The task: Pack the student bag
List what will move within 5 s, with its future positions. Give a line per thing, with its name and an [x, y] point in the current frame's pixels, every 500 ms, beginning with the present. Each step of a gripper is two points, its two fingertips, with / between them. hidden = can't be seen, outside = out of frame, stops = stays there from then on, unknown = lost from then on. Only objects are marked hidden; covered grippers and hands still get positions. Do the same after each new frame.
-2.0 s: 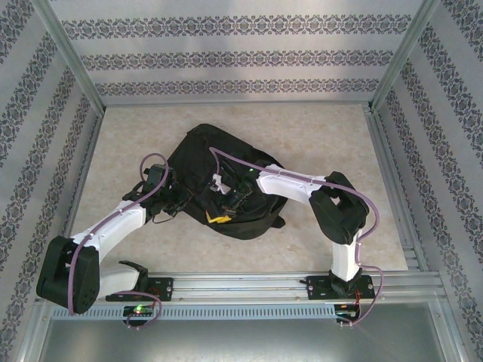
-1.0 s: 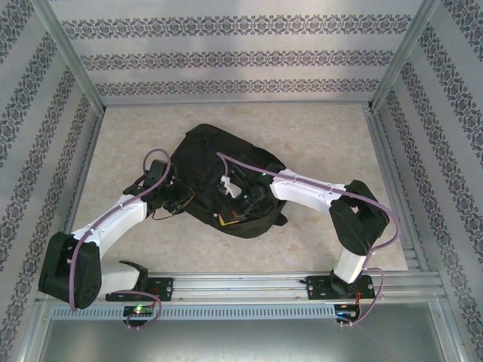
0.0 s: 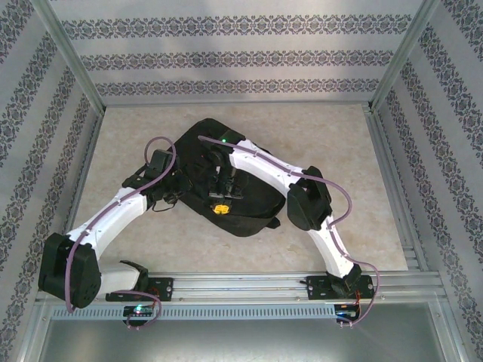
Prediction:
black backpack: [225, 177] [226, 178] [223, 175] [220, 172] [221, 170] [219, 170] [220, 169] [229, 166] stops
robot's left gripper: [186, 185]/[187, 184] [188, 189]/[189, 188] [185, 184]/[185, 183] [181, 187]/[182, 186] [182, 186]/[183, 186] [180, 185]/[181, 185] [172, 178]/[173, 178] [181, 157]/[192, 154] [184, 186]/[196, 178] [196, 182]/[196, 182] [192, 182]/[193, 182]
robot's right gripper: [221, 213]/[222, 213] [228, 214]/[229, 214] [205, 192]/[206, 192] [223, 206]/[223, 206] [226, 203]/[227, 203] [245, 205]/[245, 205] [235, 213]/[235, 213] [211, 209]/[211, 209] [206, 199]/[207, 199] [208, 204]/[209, 204] [224, 221]/[224, 221]

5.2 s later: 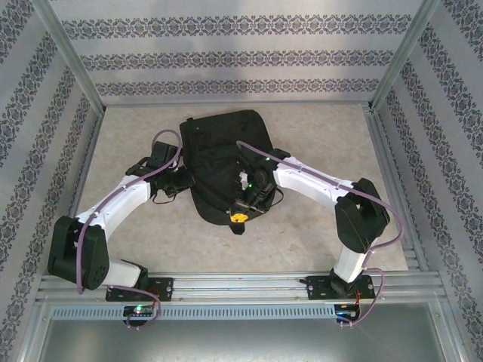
black backpack: [228, 166] [226, 167] [224, 167] [224, 167] [222, 167] [217, 167] [213, 165] stops
robot's left gripper: [191, 182]/[191, 182] [182, 172]/[192, 167] [182, 205]/[192, 197] [194, 202]/[194, 202] [189, 200]/[189, 200] [177, 191]/[177, 191] [165, 181]/[165, 181] [166, 207]/[176, 198] [183, 210]/[189, 204] [186, 207]/[186, 207] [185, 207]/[185, 207]
robot's right gripper: [234, 220]/[234, 221] [224, 217]/[224, 217] [214, 219]/[214, 219] [217, 222]/[218, 222] [236, 222]/[236, 222] [237, 213]/[237, 213] [235, 206]/[235, 207] [205, 212]/[206, 212] [204, 211]/[205, 211] [226, 215]/[226, 215] [248, 186]/[249, 187]

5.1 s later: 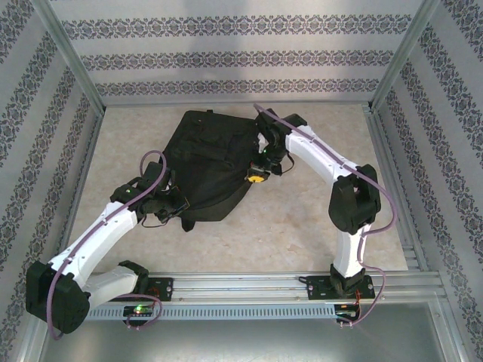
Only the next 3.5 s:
black backpack: [210, 164] [216, 171] [224, 184] stops
robot's left gripper: [185, 207]/[185, 207] [215, 216]/[215, 216] [214, 216]/[238, 217] [138, 175]/[168, 175] [129, 181]/[156, 180] [129, 177]/[156, 175] [140, 175]/[165, 174] [134, 180]/[160, 177]
robot's right gripper: [253, 180]/[253, 180] [262, 175]/[279, 180] [286, 151]/[313, 160] [303, 160]/[332, 159] [320, 171]/[346, 172] [318, 168]/[344, 171] stops

